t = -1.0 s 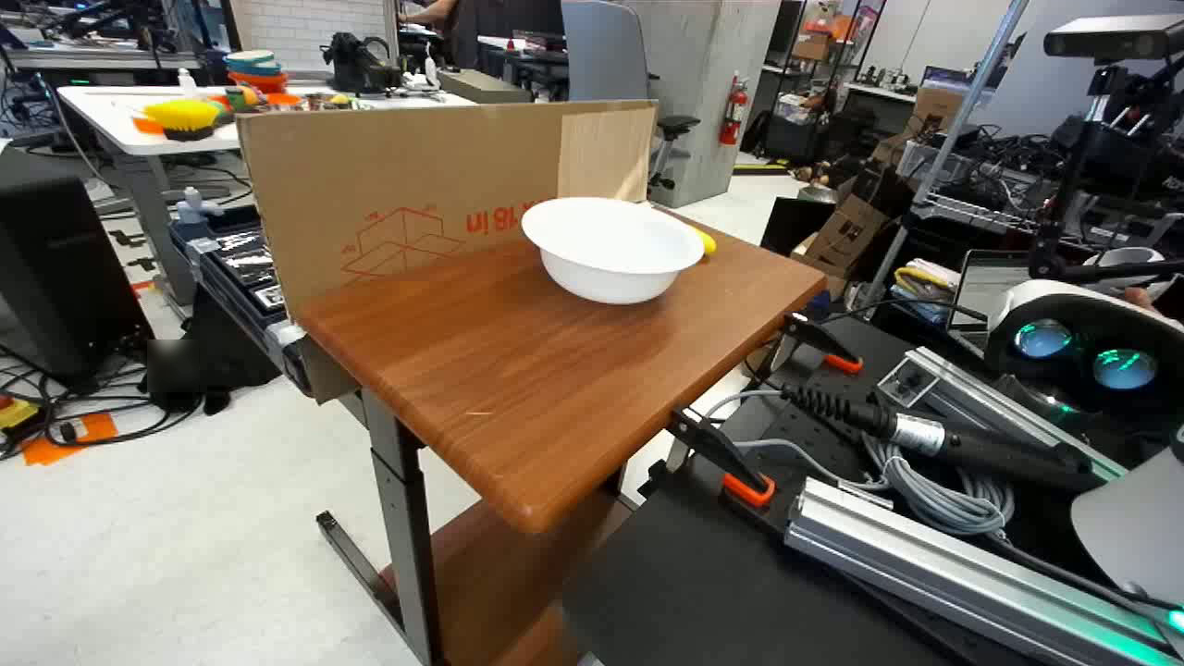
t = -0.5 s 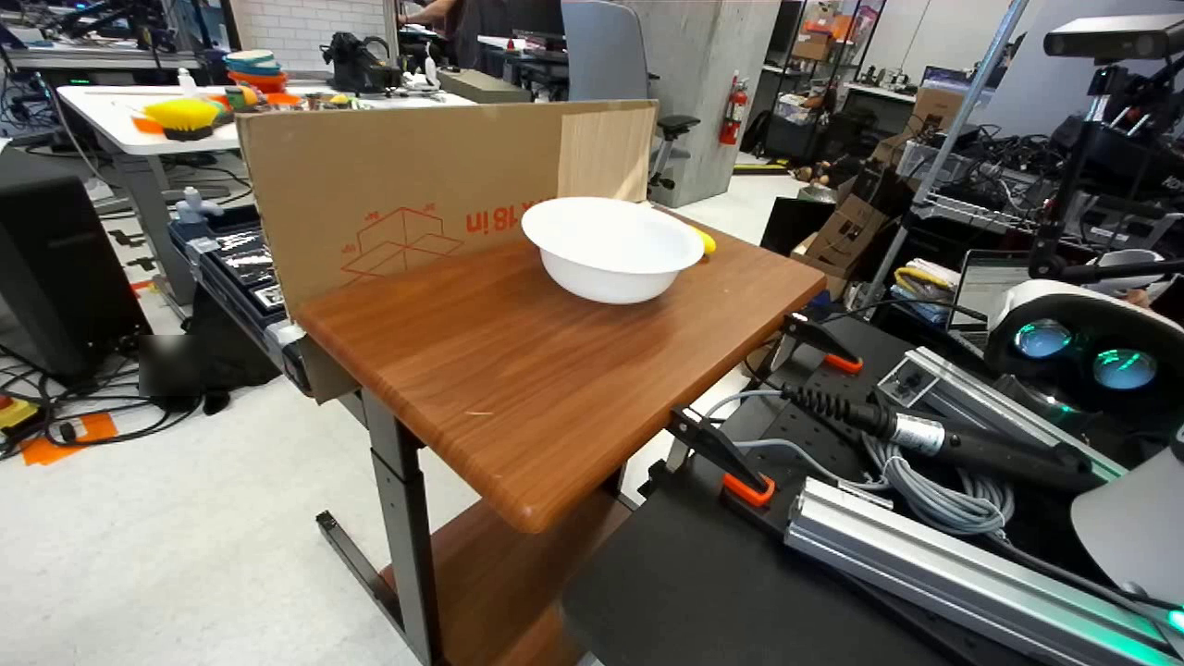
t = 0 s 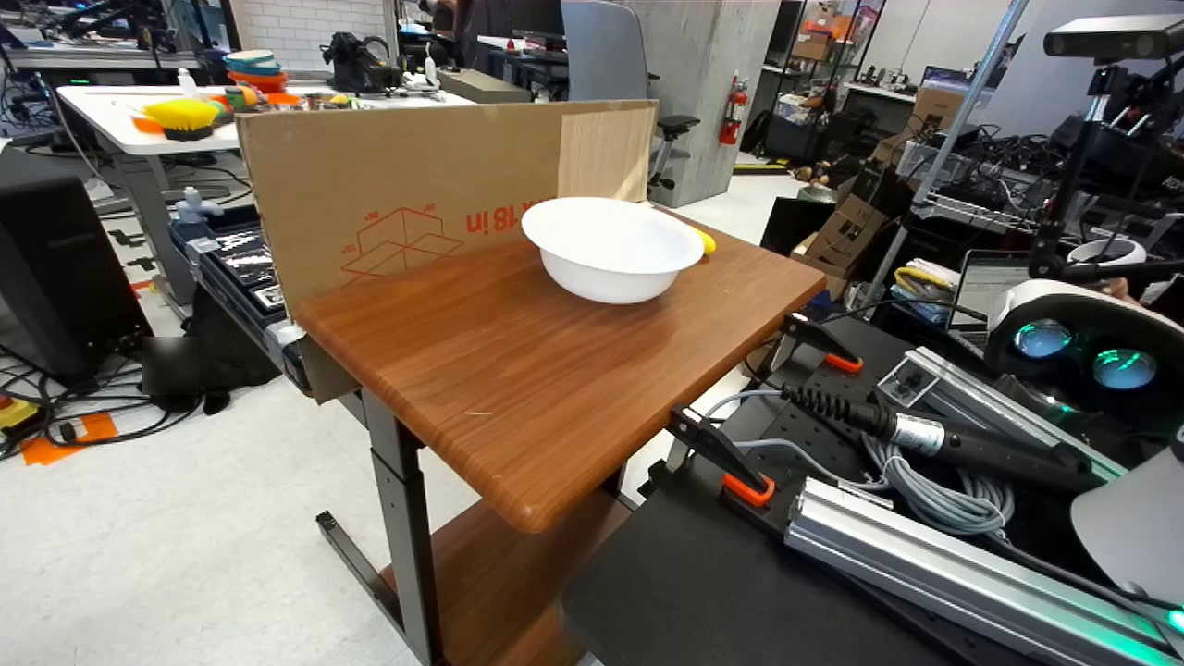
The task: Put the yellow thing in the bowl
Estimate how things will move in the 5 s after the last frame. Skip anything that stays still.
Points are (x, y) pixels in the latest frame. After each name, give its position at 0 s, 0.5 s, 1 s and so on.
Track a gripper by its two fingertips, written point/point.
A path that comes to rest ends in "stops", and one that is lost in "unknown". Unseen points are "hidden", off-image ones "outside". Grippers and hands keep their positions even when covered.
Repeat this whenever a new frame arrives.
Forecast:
gripper: outside outside (776, 28)/(709, 18) (772, 35)/(707, 26) (757, 39)/(694, 30) (745, 107)/(690, 102) (720, 163)/(670, 163) (718, 194)/(670, 196) (739, 220)/(690, 224) (757, 223)/(713, 227) (755, 215)/(713, 220)

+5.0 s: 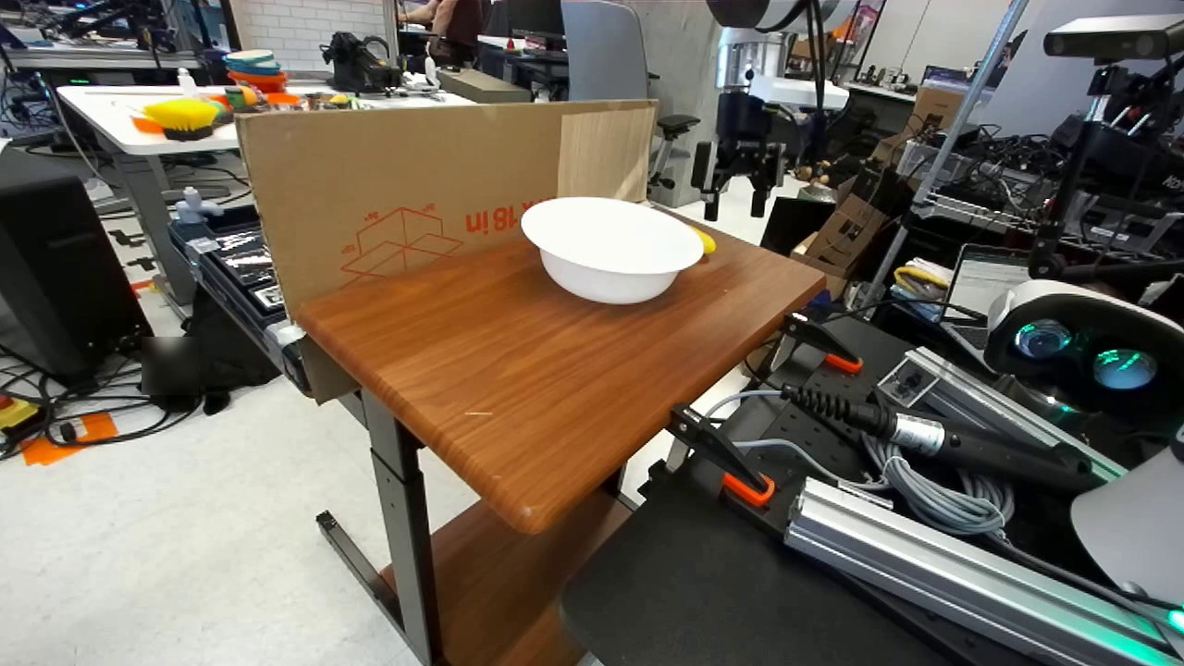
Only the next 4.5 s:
yellow toy corn: (696, 239) (696, 239) (696, 239) (694, 237) (697, 234) (688, 188) (656, 165) (625, 196) (617, 238) (619, 255)
gripper: (755, 215)/(713, 220) (743, 210)/(701, 215) (724, 227)/(681, 233) (711, 238)/(679, 243) (697, 235)/(682, 237) (691, 193)/(675, 194) (647, 152)/(629, 153) (622, 198)/(604, 201) (633, 219)/(607, 223) (643, 200)/(591, 207)

